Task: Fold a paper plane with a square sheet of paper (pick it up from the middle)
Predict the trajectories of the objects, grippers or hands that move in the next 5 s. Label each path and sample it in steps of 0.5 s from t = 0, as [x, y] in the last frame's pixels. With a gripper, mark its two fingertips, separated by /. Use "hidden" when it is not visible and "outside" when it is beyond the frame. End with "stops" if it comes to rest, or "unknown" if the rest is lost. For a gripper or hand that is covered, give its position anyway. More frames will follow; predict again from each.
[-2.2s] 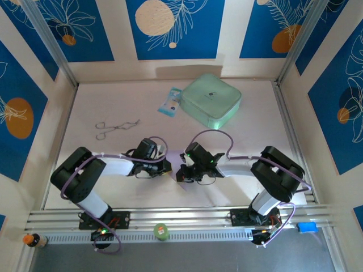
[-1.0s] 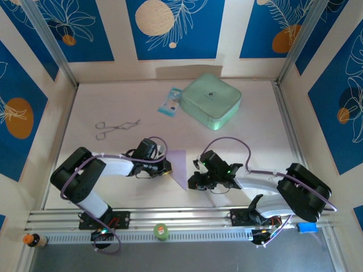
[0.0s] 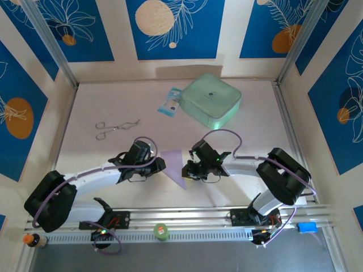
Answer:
purple paper sheet: [173, 166] [173, 164] [175, 162] [176, 162] [177, 162] [175, 161] [170, 160] [169, 160] [167, 159] stops
robot's left gripper: [160, 168]/[164, 166] [159, 167]/[166, 163] [163, 165]/[170, 159] [164, 165]/[171, 160] [168, 163]/[171, 160] [168, 159]/[168, 159] [161, 159]/[162, 159] [161, 160]/[163, 159] [165, 157]/[167, 156] stops
robot's right gripper: [183, 175]/[185, 176] [184, 172]/[184, 172] [186, 170]/[186, 170] [187, 170]/[187, 170] [188, 169]/[188, 170] [189, 171]/[193, 172] [179, 174]/[192, 170] [175, 177]/[184, 169] [174, 178]/[180, 170] [173, 173]/[178, 168] [174, 171]/[177, 168]

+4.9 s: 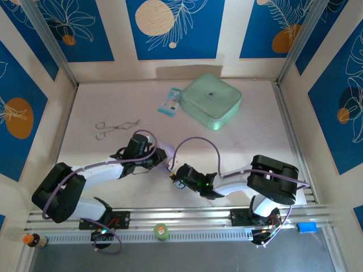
robot's left gripper: [165, 158]/[167, 156] [162, 161]/[167, 157] [162, 160]/[165, 158] [164, 159]/[164, 159] [164, 159]/[164, 159] [164, 159]/[164, 159] [159, 160]/[165, 155] [153, 159]/[160, 154] [152, 162]/[158, 157] [159, 161]/[162, 158] [167, 162]/[168, 161]

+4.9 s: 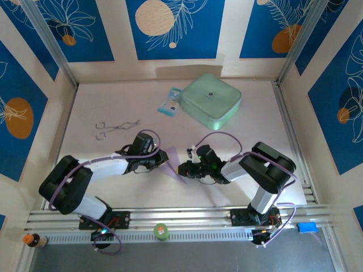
robot's right gripper: [177, 171]/[178, 171] [178, 171]/[178, 171] [180, 170]/[181, 170] [179, 170]/[180, 171] [178, 170]/[179, 171] [177, 174]/[178, 174] [176, 174]/[177, 173] [174, 179]/[180, 173] [174, 176]/[179, 169] [174, 174]/[178, 170] [174, 173]/[178, 169]

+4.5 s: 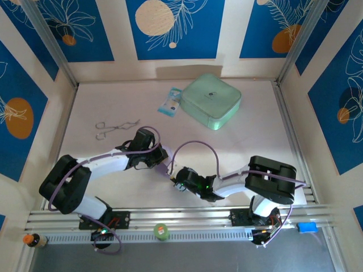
robot's left gripper: [167, 157]/[167, 157] [167, 157]/[167, 157] [167, 157]/[167, 157] [167, 157]/[167, 157] [161, 160]/[169, 154] [155, 158]/[164, 151] [155, 161]/[160, 157] [162, 159]/[162, 159] [166, 159]/[166, 159] stops

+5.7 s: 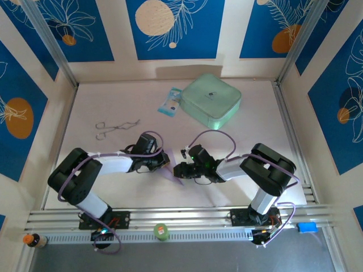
robot's right gripper: [174, 172]/[175, 172] [175, 172]/[175, 172] [175, 172]/[175, 172] [176, 174]/[179, 174] [178, 178]/[179, 178] [179, 180]/[180, 180] [180, 182]/[181, 182] [182, 185]/[184, 185] [183, 186]/[185, 186] [185, 178]/[186, 178] [170, 173]/[170, 173]

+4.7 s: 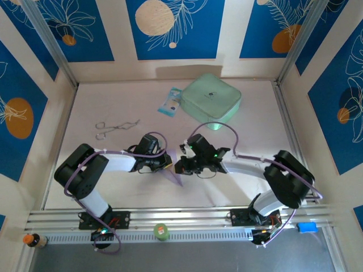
robot's right gripper: [175, 171]/[175, 171] [169, 173]/[169, 173] [173, 177]/[173, 177] [178, 181]/[178, 181] [184, 186]/[184, 186] [188, 184]/[188, 184] [174, 171]/[174, 171] [177, 174]/[177, 174] stops

